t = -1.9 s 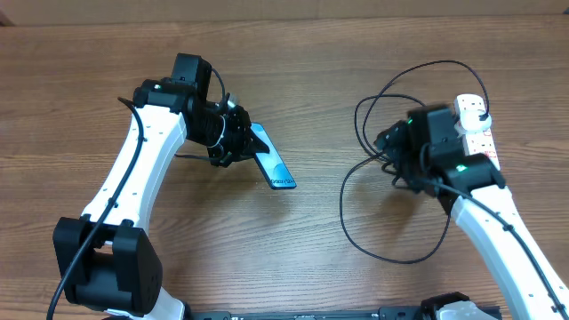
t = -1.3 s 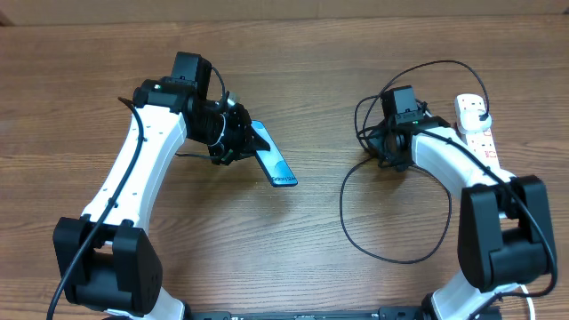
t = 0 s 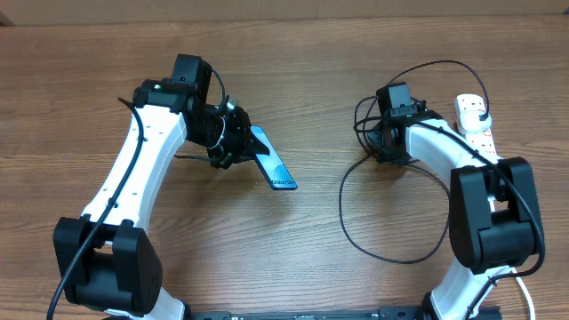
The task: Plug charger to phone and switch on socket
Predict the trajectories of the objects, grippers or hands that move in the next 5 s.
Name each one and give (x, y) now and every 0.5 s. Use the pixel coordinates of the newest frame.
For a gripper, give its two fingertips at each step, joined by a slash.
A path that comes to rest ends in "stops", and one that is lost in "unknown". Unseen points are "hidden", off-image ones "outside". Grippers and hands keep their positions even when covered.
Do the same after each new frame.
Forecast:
blue-screen smartphone: (271, 157) (270, 158) (279, 141) (291, 126) (293, 126) (274, 120) (254, 132) (252, 141) (272, 120) (293, 107) (297, 108)
black charger cable: (405, 156) (405, 159) (401, 160) (398, 166) (394, 173) stops
robot's left gripper: (266, 153)/(266, 152) (266, 153)/(266, 152) (273, 137)/(273, 137) (291, 118)/(292, 118) (293, 119)/(293, 119) (284, 115)/(284, 115) (250, 124)/(250, 124) (248, 141)/(249, 141) (283, 105)/(283, 105) (301, 103)/(301, 103) (296, 100)/(296, 100)
robot's right gripper: (387, 146)/(387, 146) (383, 151)/(383, 151) (352, 133)/(352, 133) (334, 166)/(334, 166) (308, 199)/(308, 199) (304, 203)/(304, 203) (301, 188)/(301, 188) stops

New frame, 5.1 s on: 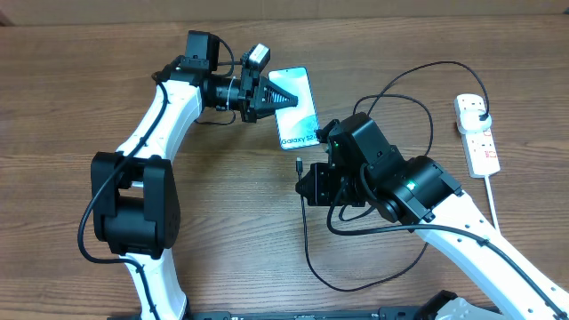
robot's right gripper: (301, 188)/(301, 188) (307, 187)/(307, 187) (311, 184)/(311, 184) (308, 186)/(308, 185) (312, 180)/(312, 180) (311, 179)/(311, 179) (307, 175)/(307, 175) (301, 171)/(301, 171) (303, 168)/(303, 168) (311, 182)/(311, 182) (311, 182)/(311, 182)

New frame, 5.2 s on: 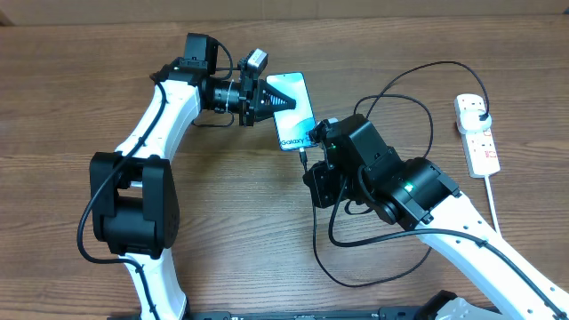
robot's right gripper: (309, 179)/(309, 179) (308, 179)/(308, 179) (308, 180)/(308, 180) (310, 183)/(310, 183) (309, 181)/(309, 181) (307, 180)/(307, 180) (306, 180)/(306, 180) (306, 180)/(306, 180) (306, 180)/(306, 180) (302, 177)/(302, 177) (299, 170)/(299, 170)

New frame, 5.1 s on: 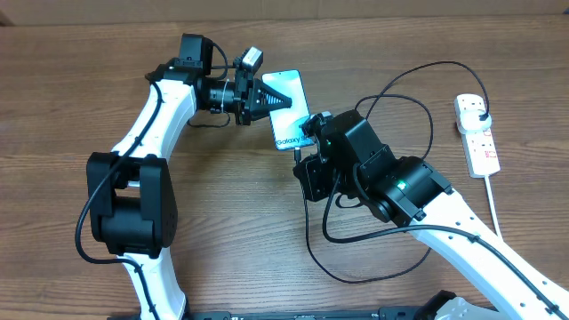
blue-screen smartphone: (288, 110) (290, 111) (292, 112) (293, 112) (293, 113) (293, 113) (282, 118) (283, 124) (294, 139) (296, 153) (292, 157)
black charger cable: (391, 164) (392, 165) (392, 166) (392, 167) (391, 168) (391, 168) (391, 170) (390, 171) (389, 174) stops
robot's left gripper: (291, 103)/(291, 103) (289, 100)/(289, 100) (288, 98)/(288, 98) (296, 106)/(296, 106) (296, 107)/(296, 107) (296, 106)/(296, 106) (285, 115)/(285, 115) (284, 118)/(284, 118) (306, 147)/(306, 147) (285, 148)/(285, 148) (287, 157)/(287, 157)
robot's right gripper: (299, 168)/(299, 168) (297, 165)/(297, 165) (297, 158)/(298, 157) (297, 158)/(319, 149) (289, 186)/(315, 175) (301, 175)/(301, 175) (292, 178)/(293, 178) (280, 184)/(292, 179) (304, 168)/(354, 147) (350, 177)/(404, 161) (343, 172)/(397, 159)

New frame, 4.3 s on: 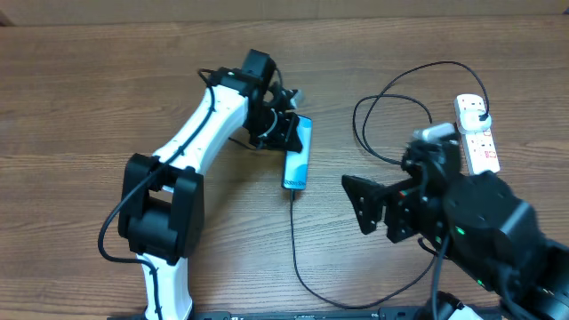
blue-screen smartphone: (297, 152) (294, 155) (290, 159) stops
robot's left gripper: (296, 147)/(297, 147) (287, 155)/(287, 154) (289, 157)/(289, 157) (290, 154)/(298, 151) (282, 157)/(299, 152) (271, 154)/(302, 148) (224, 140)/(260, 135) (131, 100)/(192, 93) (57, 200)/(126, 175) stops
robot's right gripper: (348, 179)/(402, 160) (344, 174)/(398, 160) (343, 172)/(397, 159) (350, 189)/(403, 179) (331, 171)/(383, 167) (312, 156)/(364, 156) (400, 138)/(409, 142) (507, 128)/(507, 128) (502, 130)/(502, 130) (497, 130)/(497, 130) (487, 125)/(487, 125)

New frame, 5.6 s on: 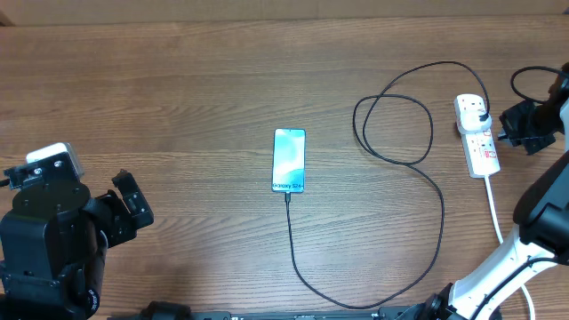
robot's left gripper: (58, 202)/(126, 177) (58, 202)/(126, 177) (58, 202)/(126, 177) (58, 202)/(126, 176) (62, 201)/(130, 176) (62, 201)/(130, 177) (51, 217)/(120, 190) (14, 283)/(86, 253) outside outside outside
robot's right gripper: (502, 137)/(502, 137) (497, 138)/(497, 138) (489, 139)/(489, 139) (482, 136)/(482, 136) (497, 135)/(497, 135) (490, 133)/(490, 133) (486, 133)/(486, 133) (466, 148)/(466, 148) (523, 80)/(523, 80) outside outside

